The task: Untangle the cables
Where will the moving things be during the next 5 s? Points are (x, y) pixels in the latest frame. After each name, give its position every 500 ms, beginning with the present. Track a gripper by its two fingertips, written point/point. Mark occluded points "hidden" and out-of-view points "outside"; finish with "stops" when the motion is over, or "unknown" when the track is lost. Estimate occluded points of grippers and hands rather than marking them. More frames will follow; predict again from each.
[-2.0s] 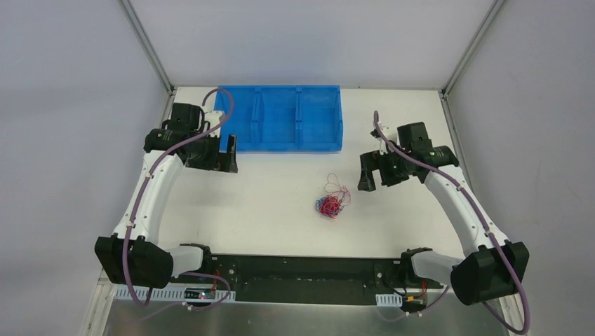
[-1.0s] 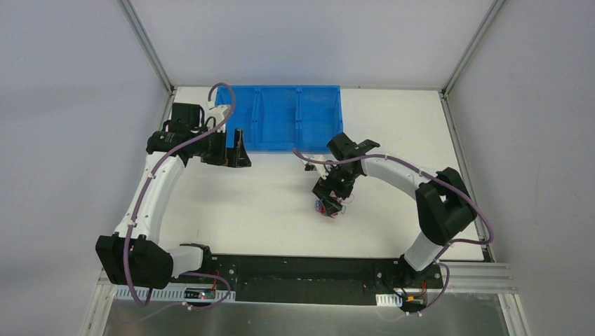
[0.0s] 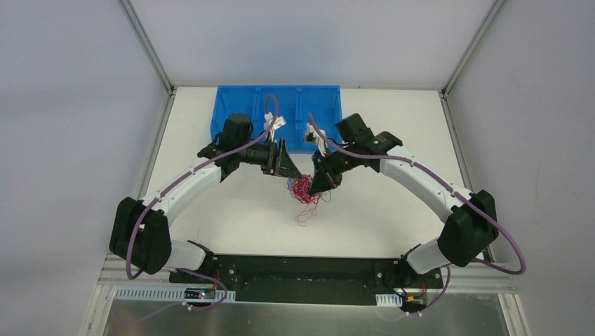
short pink cable: (305, 200) (344, 186) (378, 193) (366, 198) (343, 206) (333, 210) (343, 205) (367, 194) (389, 194) (385, 199) (384, 200)
red cable: (303, 189) (342, 173) (376, 179) (360, 188) (334, 203) (323, 210) (336, 203) (366, 188) (386, 190) (381, 196) (379, 198)
long pink cable: (302, 190) (330, 173) (365, 179) (353, 188) (330, 204) (320, 211) (319, 205) (316, 191) (306, 184) (305, 191) (305, 196)
long pink cable: (301, 189) (328, 171) (359, 178) (348, 188) (325, 204) (315, 212) (300, 204) (265, 185) (235, 169) (245, 172) (258, 194)
red cable: (300, 188) (310, 167) (307, 169) (303, 185) (297, 203) (294, 212) (290, 204) (280, 188) (260, 181) (254, 183) (264, 194)
blue cable: (296, 186) (275, 168) (228, 166) (238, 182) (253, 194) (259, 200) (259, 199) (259, 197) (256, 197) stops
blue cable: (308, 190) (350, 180) (384, 186) (369, 193) (340, 205) (328, 211) (326, 205) (321, 190) (321, 189) (316, 194) (316, 194)
robot's left gripper: (296, 174)/(302, 175) (268, 156)/(269, 156) (214, 146)/(214, 145) (225, 170)/(228, 169) (271, 185)/(285, 185) (317, 205)/(327, 204) (309, 190)/(309, 190) (253, 163)/(253, 164) (190, 140)/(191, 140) (189, 120)/(190, 120) (253, 172)/(254, 172)
robot's right gripper: (309, 192)/(309, 192) (339, 175)/(339, 175) (385, 183)/(385, 183) (365, 182)/(369, 182) (350, 191)/(359, 193) (330, 200)/(338, 204) (340, 206)/(340, 206) (384, 196)/(384, 196) (413, 196)/(413, 196) (407, 196)/(408, 197) (381, 178)/(392, 178)

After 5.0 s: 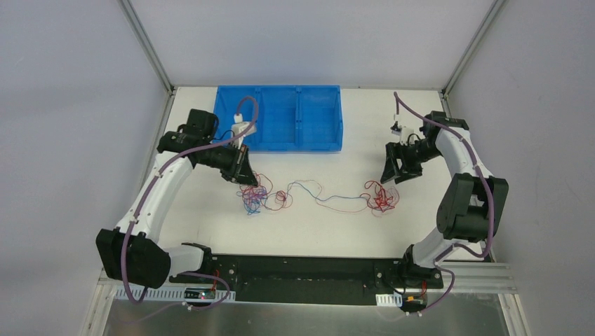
short pink cable: (384, 200) (368, 203) (325, 206) (324, 206) (326, 205) (330, 201) (342, 188) (352, 147) (361, 107) (331, 108) (317, 136)
red cable: (379, 198) (364, 201) (319, 205) (318, 205) (317, 205) (315, 203) (299, 199) (282, 196) (265, 193) (266, 190) (275, 183)
long pink cable: (305, 196) (296, 199) (282, 198) (282, 198) (282, 200) (283, 202) (281, 204) (278, 198) (275, 193) (276, 192) (279, 190)
long pink cable: (258, 194) (259, 203) (260, 205) (260, 205) (261, 206) (262, 207) (262, 208) (259, 207) stops
blue cable: (316, 194) (308, 197) (298, 203) (298, 205) (299, 207) (298, 208) (302, 209) (301, 206) stops
robot's left gripper: (258, 181)/(259, 181) (263, 166)/(272, 172) (274, 177)/(284, 183) (304, 200)/(316, 206) (312, 203)/(318, 207) (314, 204)/(315, 205) (283, 194)/(283, 194) (242, 199)/(242, 200) (247, 200)/(247, 201) (250, 198)/(250, 198) (268, 185)/(268, 185)
robot's right gripper: (382, 182)/(394, 182) (363, 194)/(363, 194) (336, 185)/(348, 183) (339, 189)/(351, 190) (324, 189)/(337, 190) (329, 190)/(330, 190) (375, 160)/(375, 160) (424, 120)/(424, 120) (387, 82)/(387, 82) (317, 88)/(328, 87) (310, 141)/(322, 141)

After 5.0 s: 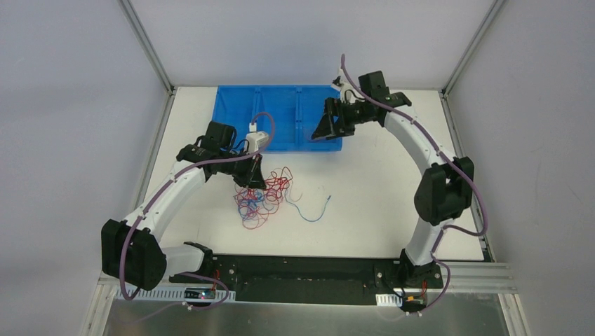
red cable: (274, 184) (284, 176) (301, 164) (309, 146) (301, 147) (299, 149) (338, 176) (344, 189) (337, 143) (320, 135) (297, 134)
long pink cable: (279, 190) (285, 186) (297, 176) (299, 165) (296, 165) (296, 166) (281, 138) (283, 93) (273, 102) (271, 109) (270, 117)
robot's left gripper: (267, 186)/(267, 186) (277, 174)/(278, 175) (264, 177)/(265, 178) (268, 163)/(274, 171) (289, 148)/(296, 153) (298, 145)/(298, 146) (271, 108)/(272, 108) (273, 21)/(273, 21) (266, 37)/(266, 37) (253, 48)/(254, 49) (253, 52)/(254, 52)
robot's right gripper: (312, 138)/(324, 138) (290, 173)/(290, 173) (312, 160)/(312, 160) (322, 140)/(322, 140) (312, 145)/(312, 145) (314, 147)/(314, 147) (353, 171)/(353, 171) (359, 189)/(359, 189) (354, 148)/(354, 148) (305, 104)/(305, 104) (288, 121)/(303, 123)

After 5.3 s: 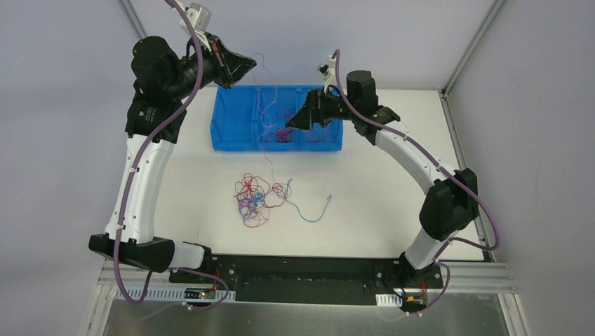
long pink cable: (269, 123) (272, 129) (280, 140) (296, 140) (294, 129) (332, 93) (372, 74) (356, 77) (329, 86) (321, 100) (319, 113)
blue cable: (300, 203) (300, 203) (300, 203) (300, 203) (300, 203) (291, 206) (280, 210) stops
robot's left gripper: (255, 59)/(255, 59) (263, 68)/(263, 69) (237, 83)/(251, 86) (264, 157)/(274, 175) (281, 166)/(286, 172) (274, 183)/(277, 188) (257, 193)/(258, 194) stops
robot's right gripper: (287, 124)/(298, 119) (263, 124)/(275, 111) (274, 107)/(274, 107) (288, 92)/(288, 92) (294, 73)/(294, 73) (354, 13)/(354, 13) outside (353, 7)/(353, 7) (326, 29)/(326, 29) (312, 34)/(312, 34) (312, 74)/(314, 75)

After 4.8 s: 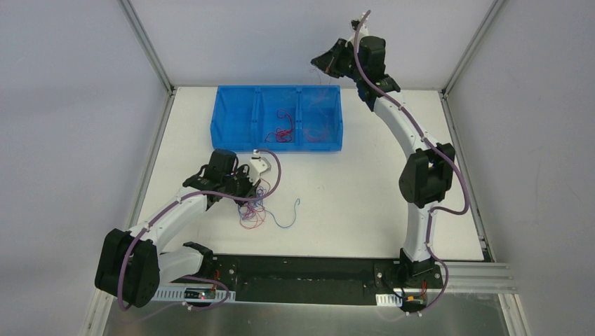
long pink cable: (252, 211) (252, 210) (253, 207) (256, 203) (258, 204) (258, 204) (259, 204) (266, 201) (290, 180) (291, 178) (289, 135)
red cable: (254, 200) (253, 198) (259, 196) (268, 196) (273, 198) (273, 198) (274, 197) (277, 196) (304, 185) (311, 196) (312, 203)
blue cable: (250, 205) (250, 204) (250, 204) (249, 205) (250, 205) (250, 205) (251, 204) (256, 200) (292, 177) (297, 194) (305, 205)
blue cable: (277, 212) (277, 210) (288, 201) (302, 190) (303, 190) (303, 192) (304, 193) (307, 189) stops
robot's left gripper: (256, 195)/(257, 196) (259, 189)/(259, 190) (287, 179)/(287, 180) (266, 165)/(279, 173) (242, 183)/(254, 191) (248, 188)/(252, 190) (250, 187)/(254, 189) (266, 168)/(266, 168) (288, 140)/(288, 140) (299, 127)/(299, 128) (261, 37)/(262, 38)
robot's right gripper: (313, 61)/(313, 61) (307, 99)/(321, 103) (328, 117)/(343, 117) (324, 165)/(336, 164) (300, 186)/(314, 182) (287, 193)/(298, 189) (291, 202)/(299, 199) (316, 206)/(316, 206) (314, 174)/(325, 154) (277, 176)/(281, 170) (308, 197)/(312, 193)

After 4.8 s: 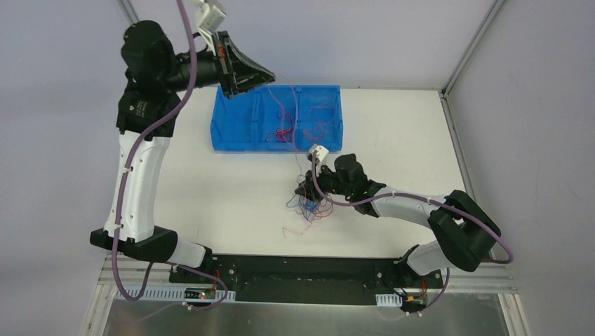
long pink cable: (295, 160) (282, 107) (278, 86) (284, 85) (279, 80) (308, 95) (319, 114) (317, 123) stops
robot's left gripper: (276, 75)/(277, 75) (248, 2)/(249, 2) outside outside outside (308, 54)/(309, 54) (328, 96)/(328, 96) (317, 83)/(327, 88) (282, 86)/(300, 95) (295, 181)/(301, 195) (302, 187)/(301, 199)
robot's right gripper: (294, 190)/(297, 187) (318, 198)/(321, 196) (325, 209)/(325, 209) (301, 169)/(309, 162) (297, 114)/(297, 114) (320, 92)/(320, 92) (327, 92)/(327, 92) (323, 109)/(323, 109) (320, 116)/(335, 115) (323, 190)/(333, 190) (318, 195)/(328, 196)

